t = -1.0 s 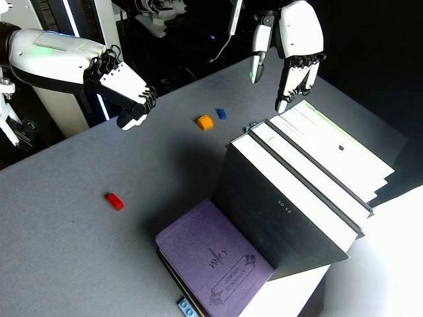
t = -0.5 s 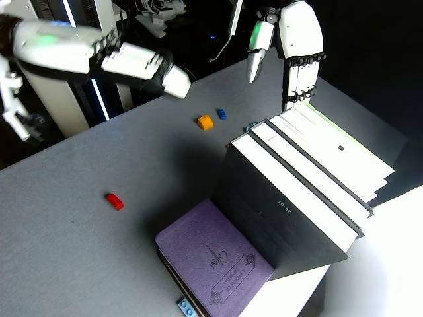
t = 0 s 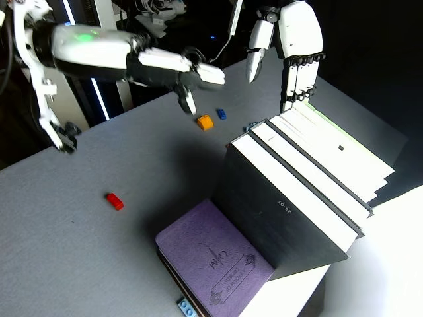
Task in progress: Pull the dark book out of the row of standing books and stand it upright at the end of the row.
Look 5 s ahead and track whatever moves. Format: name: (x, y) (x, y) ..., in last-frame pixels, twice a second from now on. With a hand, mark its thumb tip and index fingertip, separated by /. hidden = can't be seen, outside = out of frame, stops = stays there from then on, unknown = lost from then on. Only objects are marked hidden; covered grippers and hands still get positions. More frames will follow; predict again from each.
dark hardcover book: (288, 192) (288, 192) (288, 192) (288, 192) (288, 192) (283, 185) (271, 170) (259, 155) (239, 139) (227, 137) (229, 158)
left robot hand: (162, 79)/(192, 112) (190, 77)/(232, 103) (212, 75)/(258, 101) (234, 83)/(276, 115) (239, 97)/(276, 130) (230, 99)/(266, 131) (212, 83)/(245, 114) (195, 66)/(224, 96) (182, 63)/(202, 88) (165, 74)/(183, 99) (152, 96)/(170, 122)

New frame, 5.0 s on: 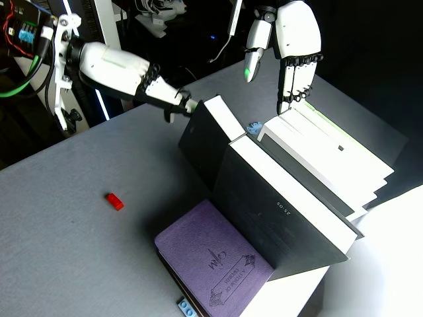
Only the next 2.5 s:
dark hardcover book: (229, 158) (226, 166) (223, 171) stops
left robot hand: (152, 96)/(170, 122) (143, 102)/(162, 124) (133, 105)/(150, 126) (126, 112)/(139, 138) (120, 118)/(128, 150) (116, 122)/(121, 158)

